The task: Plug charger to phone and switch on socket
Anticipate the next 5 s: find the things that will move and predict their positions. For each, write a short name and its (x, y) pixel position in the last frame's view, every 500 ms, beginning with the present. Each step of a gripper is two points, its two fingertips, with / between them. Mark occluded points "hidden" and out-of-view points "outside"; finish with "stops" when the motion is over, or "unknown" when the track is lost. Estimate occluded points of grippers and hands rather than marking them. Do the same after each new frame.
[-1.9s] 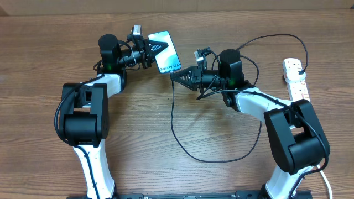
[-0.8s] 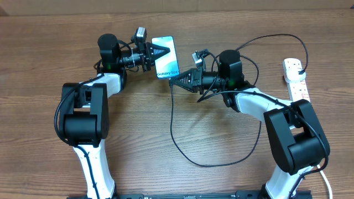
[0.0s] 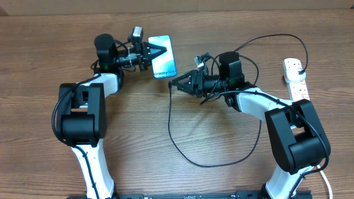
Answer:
Galaxy S24+ phone: (163, 57) (149, 55) (143, 55) (143, 55) (143, 55) (143, 56) (143, 57) (153, 52) (164, 52) (166, 54) (167, 57)
robot's left gripper: (165, 49)/(165, 49) (154, 48)/(154, 48) (146, 48)/(146, 48) (146, 48)/(146, 48) (146, 48)/(146, 48) (146, 48)/(146, 48) (147, 50)/(147, 50) (157, 44)/(157, 44) (168, 44)/(168, 44) (169, 49)/(169, 49) (170, 51)/(170, 51)
robot's right gripper: (173, 83)/(178, 87) (169, 87)/(184, 88) (159, 94)/(182, 86) (164, 95)/(181, 88) (164, 96)/(175, 91) (170, 95)/(170, 95) (163, 87)/(163, 87) (171, 97)/(171, 97) (171, 95)/(171, 95) (172, 91)/(172, 91) (172, 89)/(172, 89)

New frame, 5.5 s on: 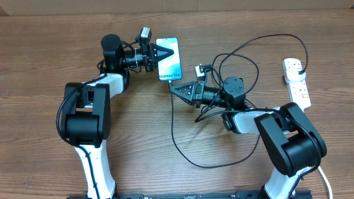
black charger cable: (238, 98) (238, 98) (238, 98) (239, 98) (239, 98) (239, 98) (239, 97) (238, 97) (237, 97) (233, 97) (229, 97)
robot's right gripper: (172, 89)/(172, 89) (172, 89)/(172, 89) (172, 88)/(172, 88) (174, 87)/(174, 87) (174, 86)/(174, 86) (175, 85)/(175, 85) stops

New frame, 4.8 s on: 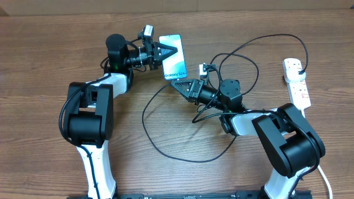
Galaxy S24+ phone: (173, 57) (162, 58) (153, 57) (144, 57) (132, 55) (132, 55) (132, 55) (132, 57) (139, 59) (147, 60) (150, 60)
robot's left gripper: (177, 50)/(177, 50) (166, 51)/(166, 51) (150, 50)/(150, 49) (149, 49)/(149, 49) (134, 47)/(134, 47) (134, 47)/(134, 47) (134, 48)/(134, 48) (135, 50)/(135, 50) (148, 52)/(148, 52) (152, 53)/(152, 53) (156, 54)/(156, 53)
robot's right gripper: (173, 83)/(173, 83) (174, 83)/(178, 86) (173, 92)/(186, 98) (162, 81)/(185, 79) (158, 84)/(180, 83) (161, 84)/(177, 85) (172, 84)/(174, 85) (176, 82)/(176, 82) (164, 102)/(164, 102) (157, 108)/(157, 108) (158, 102)/(158, 102)

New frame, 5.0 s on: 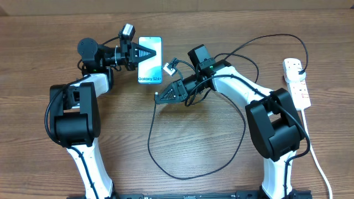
Galaxy S24+ phone: (150, 60) (132, 57) (120, 56) (115, 56) (114, 56) (113, 56) (113, 56) (113, 56) (113, 56) (113, 56) (116, 56)
robot's left gripper: (156, 54)/(156, 53) (137, 50)/(137, 50) (123, 49)/(123, 48) (117, 48)/(116, 48) stops
robot's right gripper: (158, 102)/(158, 102) (165, 100)/(184, 98) (161, 103)/(185, 101) (162, 97)/(185, 102) (147, 98)/(170, 100) (156, 97)/(175, 102) (167, 98)/(175, 101) (169, 100)/(175, 102) (171, 102)/(177, 104) (177, 104)/(177, 104) (173, 103)/(173, 103)

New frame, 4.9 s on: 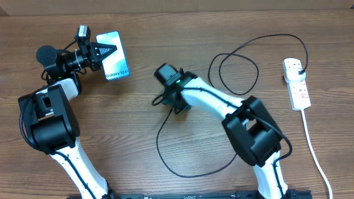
Galaxy S24+ phone: (113, 56) (126, 56) (134, 57) (140, 57) (152, 56) (160, 56) stops
black charger cable: (229, 99) (235, 102) (235, 103) (236, 101) (236, 100) (235, 99) stops
robot's left gripper: (117, 48)/(116, 48) (134, 50)/(134, 49) (138, 50)/(138, 50) (143, 51)/(143, 50) (160, 49)/(160, 49) (165, 50)/(165, 49) stops
robot's right gripper: (175, 103)/(175, 103) (165, 115)/(165, 115) (157, 117)/(157, 117) (172, 105)/(172, 105) (168, 104)/(168, 104) (165, 97)/(165, 97) (163, 92)/(163, 92) (163, 92)/(163, 92) stops

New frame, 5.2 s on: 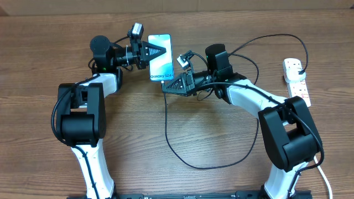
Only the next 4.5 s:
Galaxy S24+ phone: (161, 57) (161, 57) (161, 57) (162, 57) (162, 57) (164, 56) (166, 62) (168, 69) (172, 82) (170, 89)
robot's left gripper: (166, 51)/(166, 50) (166, 51)/(166, 50) (166, 50)/(166, 50) (167, 51)/(167, 50) (167, 51)/(167, 51) (169, 50)/(169, 50) (177, 62)/(177, 62) (171, 63)/(172, 63) (176, 77)/(176, 77) (170, 86)/(173, 83)
robot's right gripper: (164, 90)/(164, 90) (164, 89)/(164, 89) (164, 87)/(164, 87) (164, 87)/(164, 87) (164, 87)/(164, 87) (167, 85)/(167, 85) (178, 73)/(181, 76) (193, 74)/(206, 78) (196, 77)/(212, 80) (198, 80)/(215, 83)

